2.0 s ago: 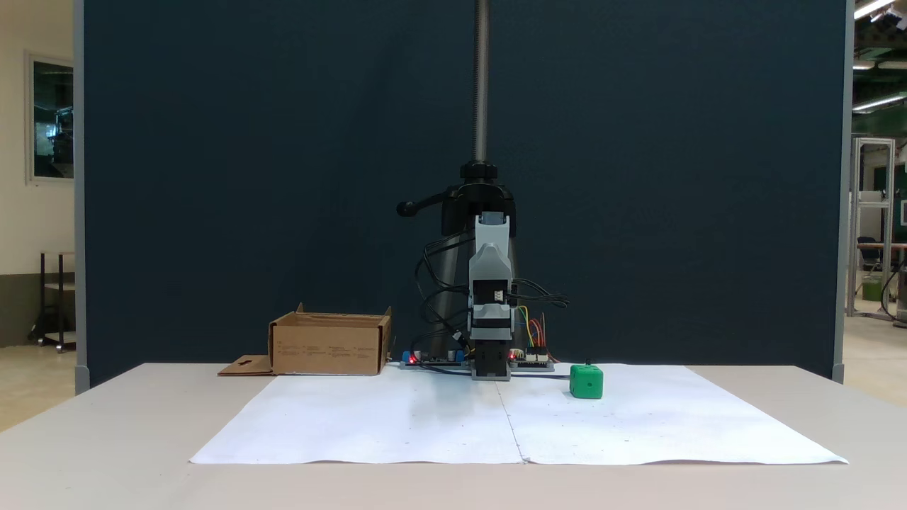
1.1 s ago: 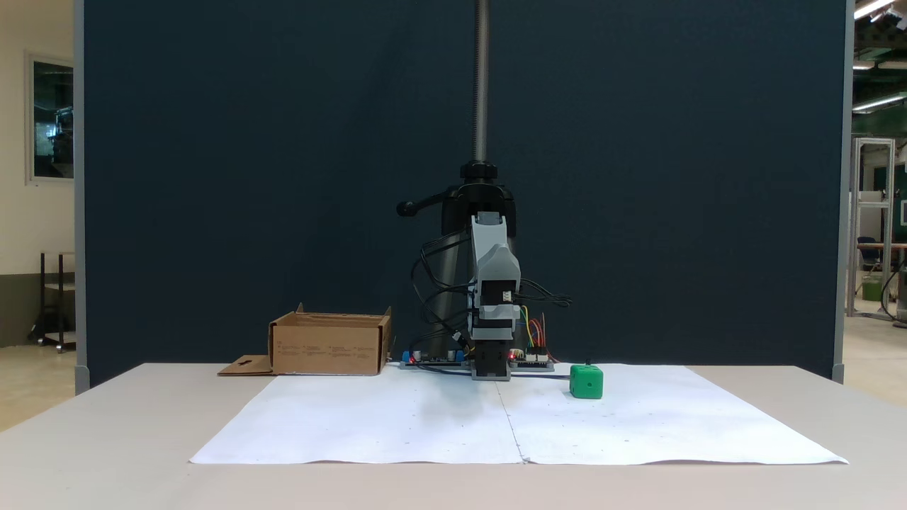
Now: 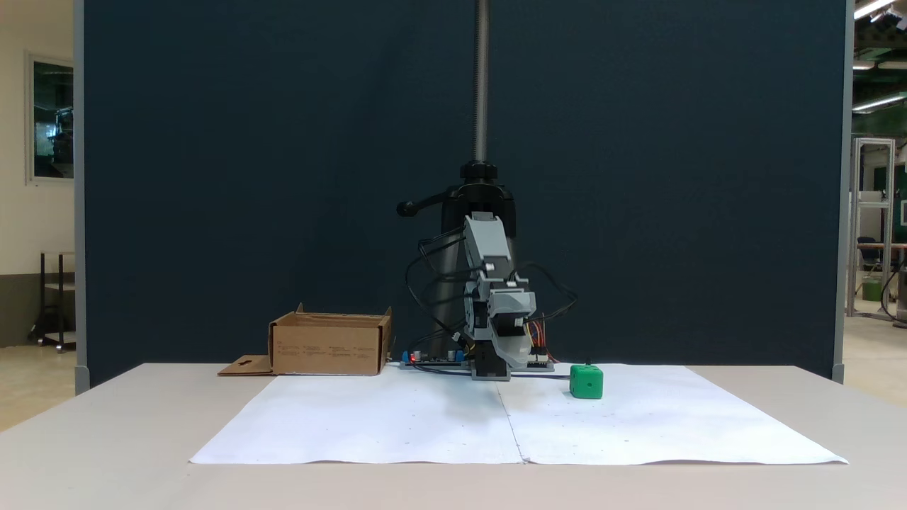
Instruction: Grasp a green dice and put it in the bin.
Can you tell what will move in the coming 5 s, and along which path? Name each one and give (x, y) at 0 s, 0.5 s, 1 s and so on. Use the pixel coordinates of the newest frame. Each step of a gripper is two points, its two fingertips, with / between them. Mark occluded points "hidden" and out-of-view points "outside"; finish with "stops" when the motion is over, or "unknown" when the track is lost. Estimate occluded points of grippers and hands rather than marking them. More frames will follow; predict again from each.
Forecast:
gripper: (531, 308)/(530, 349) (550, 329)/(543, 353) (540, 351)/(527, 350) (524, 354)/(519, 349) (535, 346)/(534, 344) (559, 346)/(553, 346) (566, 357)/(561, 354) (583, 381)/(574, 375) (596, 389)/(584, 382) (593, 398)/(582, 389) (592, 401)/(582, 392)

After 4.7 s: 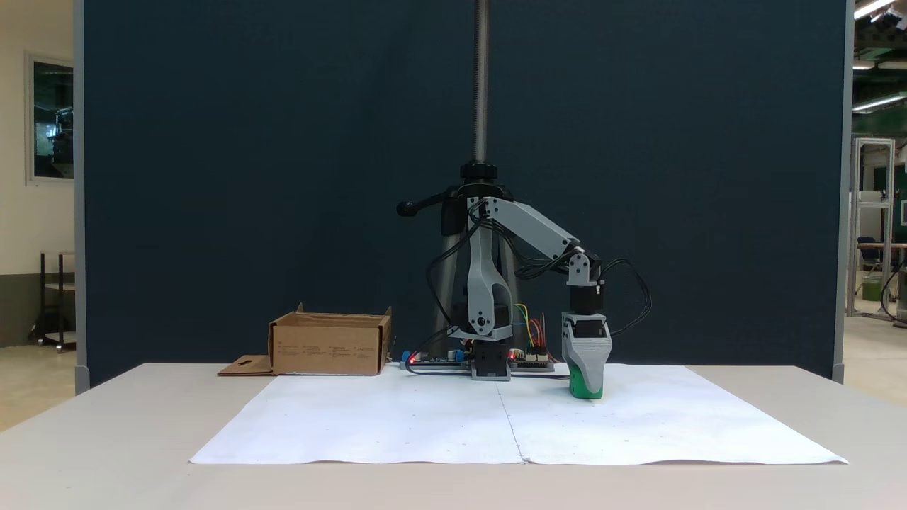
green dice: (587, 381) (587, 381) (587, 381) (587, 381) (587, 381) (587, 381) (587, 381) (570, 373) (483, 333) (330, 262) hidden
gripper: (595, 399)/(584, 390) (592, 402)/(582, 393) (594, 404)/(584, 394) (593, 405)/(583, 395) (590, 406)/(582, 397) (587, 407)/(581, 398) (586, 407)/(580, 400) (580, 406)/(579, 401) (447, 320)/(469, 331) (302, 261)/(318, 278) (311, 286)/(326, 299)

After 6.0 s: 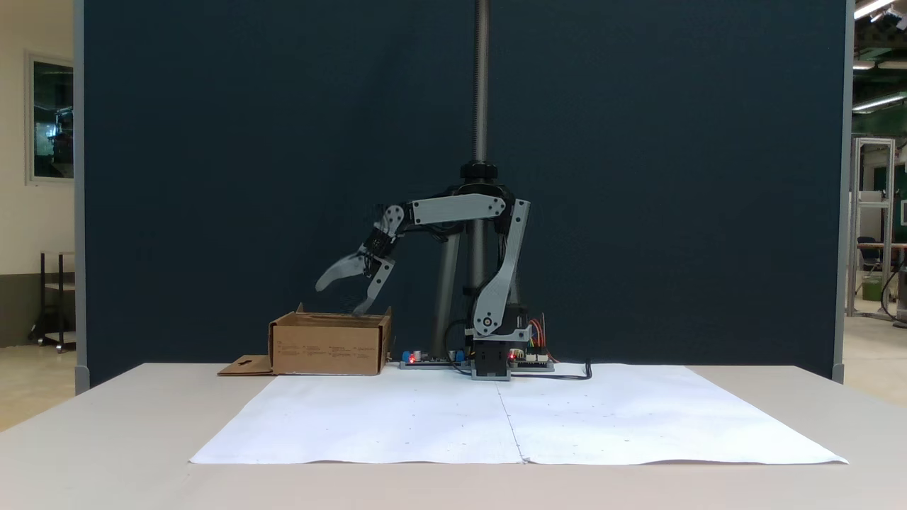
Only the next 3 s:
gripper: (313, 303)/(343, 320) (318, 251)/(347, 281) (436, 241)/(450, 280) (499, 316)/(504, 351) (498, 343)/(502, 378) (500, 304)/(502, 349) (501, 266)/(503, 313)

